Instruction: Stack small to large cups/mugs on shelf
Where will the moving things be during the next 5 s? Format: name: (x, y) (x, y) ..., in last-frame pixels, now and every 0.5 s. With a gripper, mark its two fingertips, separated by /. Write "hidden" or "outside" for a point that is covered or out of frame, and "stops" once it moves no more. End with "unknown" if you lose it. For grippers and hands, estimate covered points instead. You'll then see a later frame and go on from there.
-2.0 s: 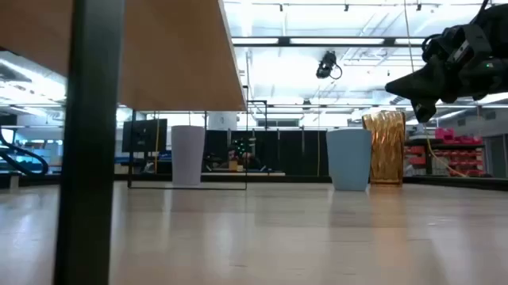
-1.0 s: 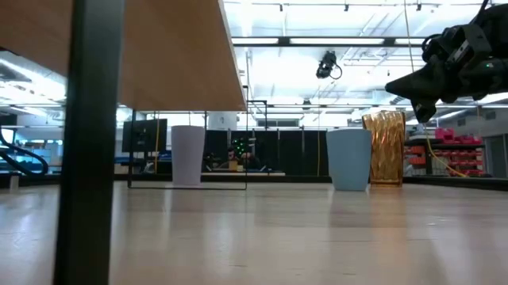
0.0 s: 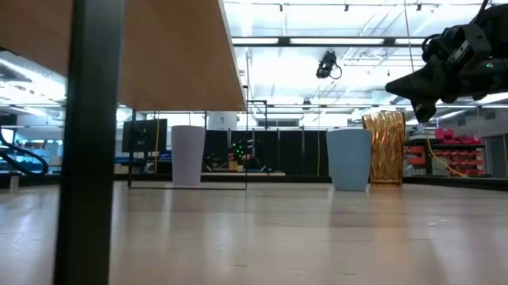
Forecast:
robot's left gripper: (117, 24)/(111, 17) (117, 23)/(111, 17) outside outside outside outside outside (120, 10)/(123, 4) (119, 30)/(123, 25) (119, 49)/(123, 44) (118, 56)/(122, 53)
robot's right gripper: (385, 89)/(385, 90) (385, 89)/(385, 90) (385, 89)/(385, 90) (382, 64)/(382, 66) outside outside outside/(385, 4) (376, 33)/(383, 40) (391, 57)/(399, 60) (397, 74)/(406, 75) (391, 95)/(399, 95)

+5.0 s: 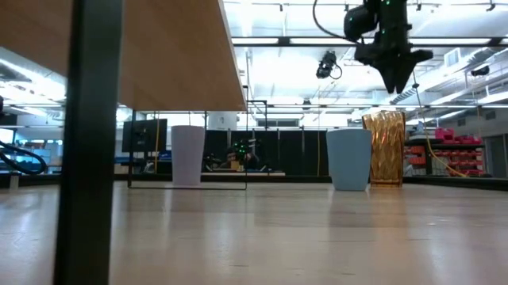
amber faceted tumbler: (385, 148) (385, 148) (385, 148) (384, 148) (384, 148) (387, 147) (384, 115) (364, 73) (344, 32) (328, 53) (313, 90)
robot's left gripper: (118, 56)/(122, 53) (117, 57)/(122, 53) (117, 57)/(122, 53) (118, 57)/(122, 53) (118, 57)/(122, 53) (117, 57)/(122, 53) (117, 57)/(121, 54) (117, 57)/(121, 54) (117, 57)/(121, 53) (160, 8)/(162, 1) (200, 16)/(202, 8)
robot's right gripper: (391, 95)/(399, 95) (394, 116)/(402, 116) (391, 130)/(399, 131) (392, 129)/(398, 130) (393, 128)/(398, 128) (396, 127)/(397, 127) (386, 76)/(387, 76) (362, 1)/(362, 1) outside (332, 60)/(332, 60) (311, 75)/(311, 75)

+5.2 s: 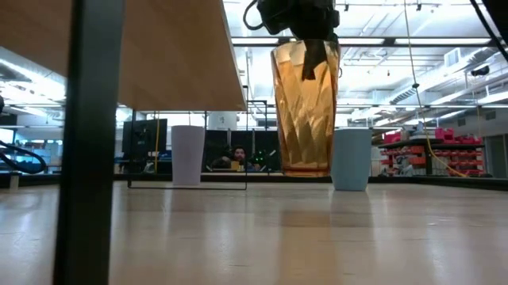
amber faceted tumbler: (306, 108) (303, 116) (297, 125) (296, 126) (295, 127) (295, 127) (295, 127) (295, 127) (295, 127) (294, 126) (299, 82)
robot's left gripper: (207, 12)/(209, 4) (208, 22)/(210, 14) (207, 28)/(209, 20) (218, 35)/(220, 26) (236, 29)/(239, 15) (252, 41)/(257, 29) (263, 64)/(269, 55) (267, 84)/(273, 77) (266, 93)/(274, 84) (273, 100)/(280, 95) (288, 74)/(289, 73)
robot's right gripper: (310, 80)/(310, 80) (305, 87)/(305, 87) (302, 97)/(303, 98) (301, 93)/(303, 97) (312, 71)/(317, 77) (344, 35)/(349, 43) (377, 63)/(380, 68) (377, 50)/(381, 57) (372, 51)/(375, 57) (369, 50)/(372, 57) (374, 50)/(377, 56)

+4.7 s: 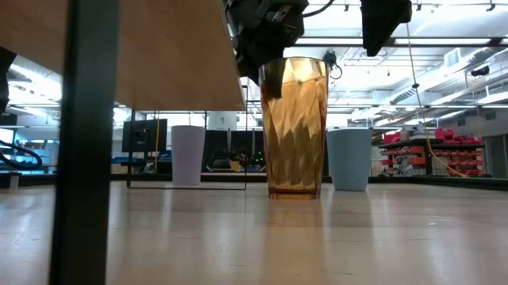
amber faceted tumbler: (294, 126) (301, 61) (272, 29) (243, 13) hidden hidden hidden hidden hidden hidden hidden
robot's left gripper: (278, 98)/(281, 95) (292, 44)/(292, 43) (249, 8)/(250, 7) outside outside outside outside (158, 9)/(158, 8) (159, 11)/(160, 11) (155, 22)/(155, 21) (155, 14)/(157, 12)
robot's right gripper: (368, 50)/(371, 57) (388, 32)/(391, 40) outside/(405, 2) (397, 1)/(401, 11) (396, 2)/(400, 12) (396, 2)/(400, 12) (394, 1)/(398, 11) (388, 1)/(393, 10) (387, 0)/(391, 10) stops

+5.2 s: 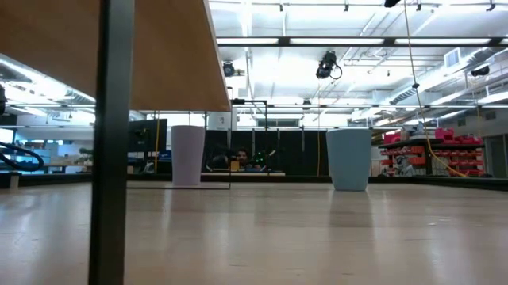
robot's left gripper: (155, 15)/(158, 11) (153, 14)/(158, 7) (144, 1)/outside (147, 22)/(153, 19) (158, 64)/(162, 61) (173, 87)/(176, 82) (196, 92)/(200, 87) (204, 108)/(210, 104) (200, 121)/(207, 119) (201, 120)/(211, 118) (200, 126)/(211, 125)
robot's right gripper: outside/(389, 8) outside/(389, 8) outside/(388, 8) outside/(387, 8) (375, 8)/(380, 16) (346, 32)/(354, 38) (344, 47)/(351, 51) (351, 79)/(354, 82) (348, 82)/(351, 84) (344, 80)/(347, 83) (341, 78)/(343, 81)

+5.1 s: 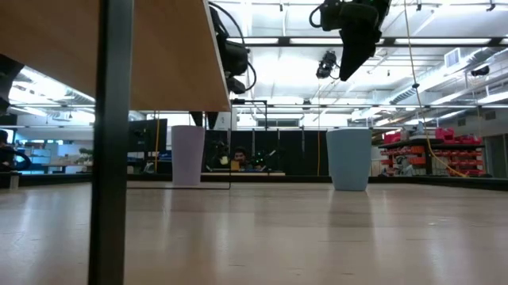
lavender plastic cup: (187, 155) (192, 155) (196, 155) (210, 141) (237, 104) (265, 68) (280, 45) (271, 52) (280, 28) (275, 8) (215, 1)
robot's left gripper: (201, 129)/(211, 128) (202, 132)/(211, 131) (211, 132)/(212, 132) (229, 115)/(229, 114) (253, 64)/(253, 63) (267, 35)/(267, 35) (278, 3)/(278, 2) (268, 9)/(268, 8) outside outside outside
robot's right gripper: (341, 78)/(343, 81) (341, 78)/(342, 81) (341, 77)/(342, 81) (341, 77)/(342, 81) (341, 77)/(342, 81) (347, 80)/(350, 83) (352, 76)/(355, 79) (366, 48)/(372, 55) (366, 53)/(373, 59) stops

